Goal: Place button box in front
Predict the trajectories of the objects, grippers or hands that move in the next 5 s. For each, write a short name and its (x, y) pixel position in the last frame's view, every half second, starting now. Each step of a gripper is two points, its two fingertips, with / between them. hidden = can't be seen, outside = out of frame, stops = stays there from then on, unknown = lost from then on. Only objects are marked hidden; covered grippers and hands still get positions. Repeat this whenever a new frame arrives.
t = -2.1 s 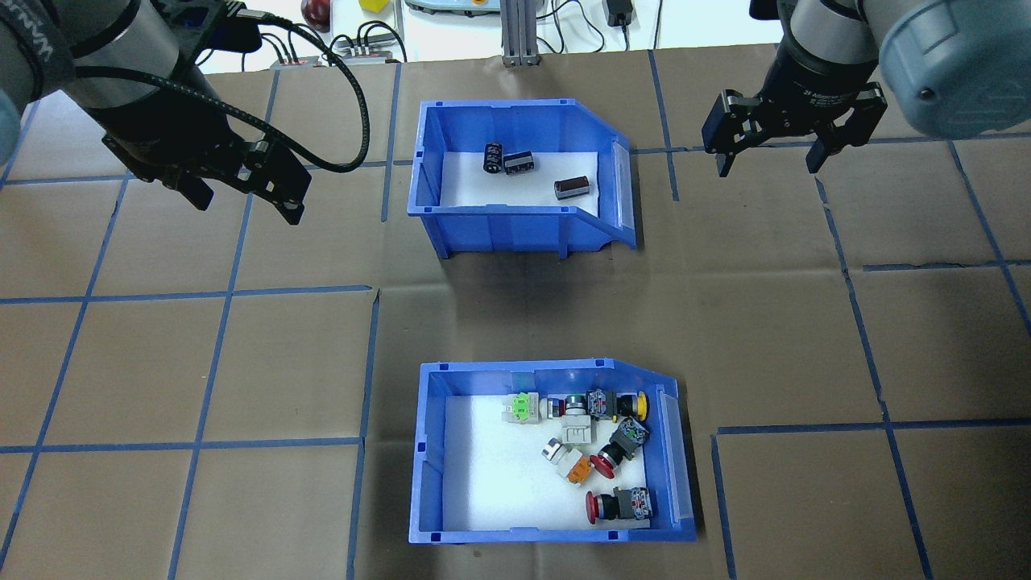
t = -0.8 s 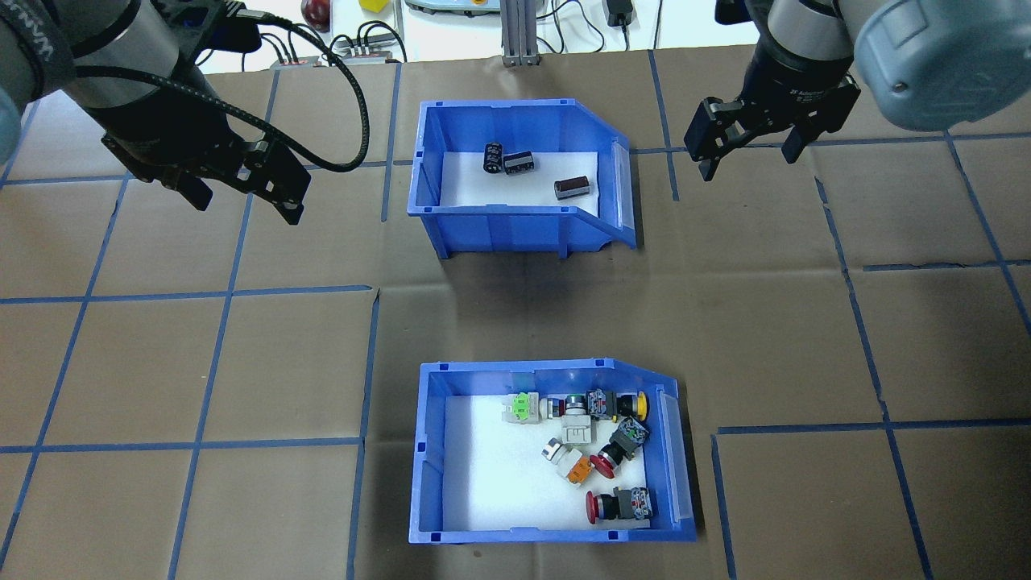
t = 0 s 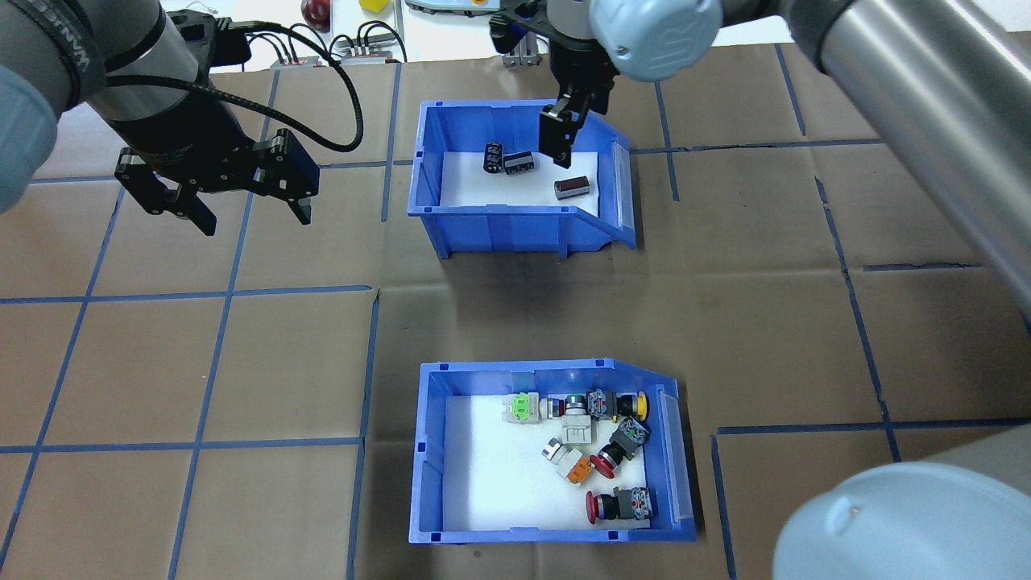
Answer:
blue bin with push buttons: (551, 453) (551, 453) (551, 453) (551, 453) (551, 453) (551, 453) (551, 453) (551, 452) (551, 438) (529, 373) (520, 269)
blue bin with black capacitors: (522, 179) (522, 179) (522, 179) (522, 179) (522, 179) (522, 176) (555, 135) (664, 85) (778, 85) (835, 123) (852, 167)
robot's left gripper: (221, 229)/(304, 219) (231, 285)/(311, 240) (285, 414)/(339, 337) (408, 505)/(431, 420) (484, 562)/(493, 475) outside/(513, 506) (512, 569)/(517, 499) (515, 540)/(516, 522) (528, 519)/(528, 519) (506, 461)/(506, 461) (488, 337)/(488, 337)
robot's right gripper: (561, 164)/(595, 115) (504, 193)/(517, 139) (500, 227)/(504, 174) (499, 237)/(501, 196) (503, 225)/(503, 220) (502, 215)/(502, 212) (532, 176)/(532, 174) (647, 123)/(647, 121) (773, 121)/(773, 119) (845, 163)/(844, 160) (860, 217)/(859, 213)

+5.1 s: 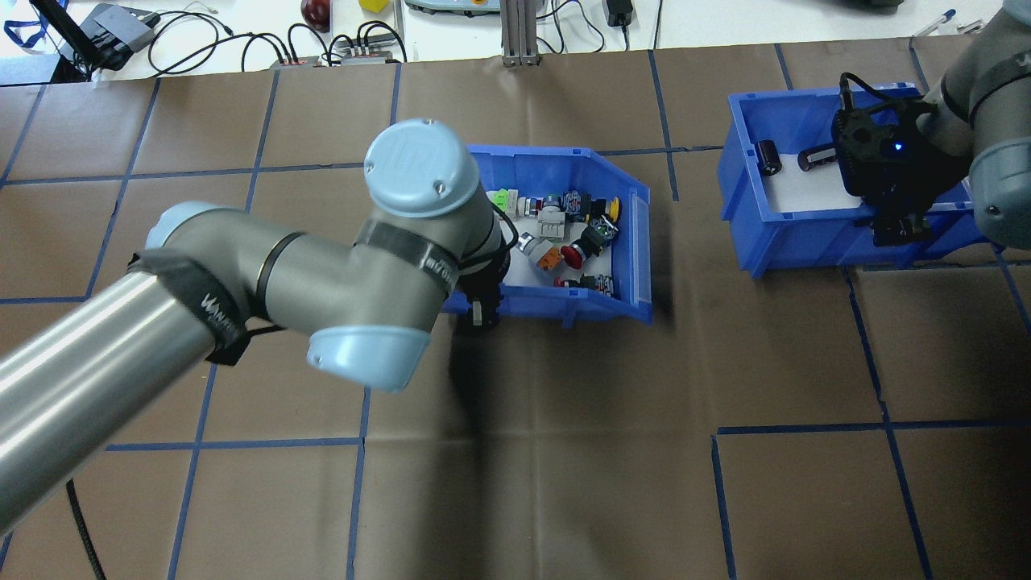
blue bin with push buttons: (519, 235) (535, 169) (534, 163) (530, 166) stops
blue bin with black capacitors: (855, 180) (851, 191) (849, 201) (847, 210) (842, 228) (839, 240) (834, 261) (812, 295) (762, 318) (679, 320) (631, 334)
robot's left gripper: (497, 300)/(497, 300) (527, 214)/(527, 214) (526, 214)/(526, 213) (520, 216)/(520, 214) (515, 217)/(516, 208) (514, 234)/(514, 182) (497, 226)/(508, 174) (419, 206)/(472, 162) (330, 186)/(414, 171) (262, 218)/(350, 226) (238, 233)/(326, 241)
robot's right gripper: (860, 226)/(859, 223) (857, 237)/(856, 234) (856, 243)/(855, 239) (858, 254)/(857, 251) (856, 276)/(855, 272) (852, 291)/(850, 287) (845, 310)/(844, 306) (823, 360)/(822, 356) (753, 384)/(752, 379) (669, 390)/(669, 385) (603, 410)/(602, 404)

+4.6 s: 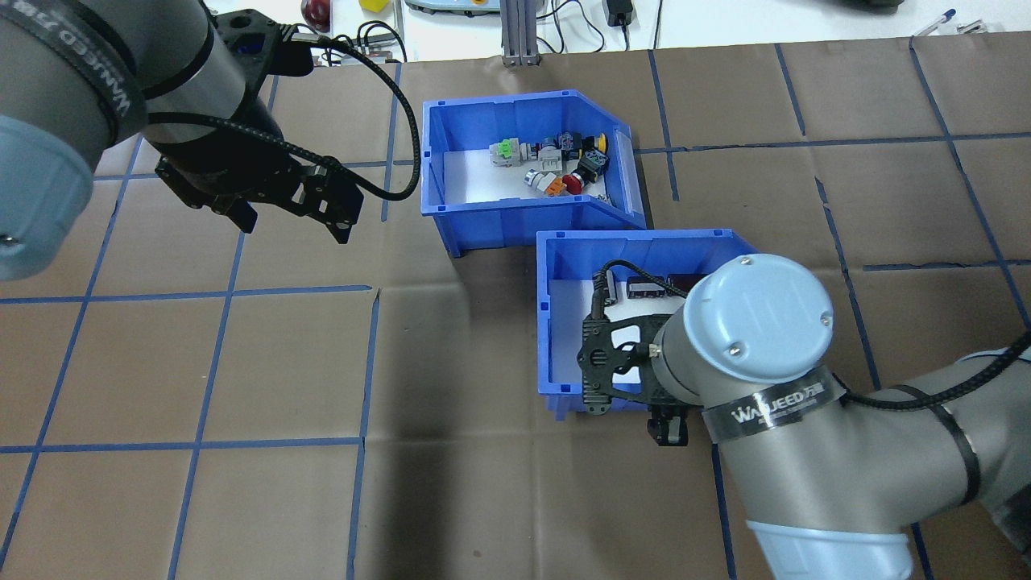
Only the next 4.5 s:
blue bin with black capacitors: (664, 321) (624, 337) (598, 351) stops
robot's left gripper: (257, 224)/(344, 233) (235, 234)/(323, 240) (229, 237)/(317, 243) (243, 242)/(328, 250) (240, 239)/(323, 252) (235, 238)/(317, 252) (225, 236)/(306, 252) (213, 236)/(295, 250) stops
robot's right gripper: (655, 393)/(654, 388) (596, 413)/(595, 406) (587, 451)/(583, 378) (586, 435)/(584, 359) (636, 398)/(643, 319) (700, 300)/(743, 238) (735, 204)/(813, 180) (736, 168)/(824, 166) (732, 178)/(819, 178) (731, 180)/(818, 181)

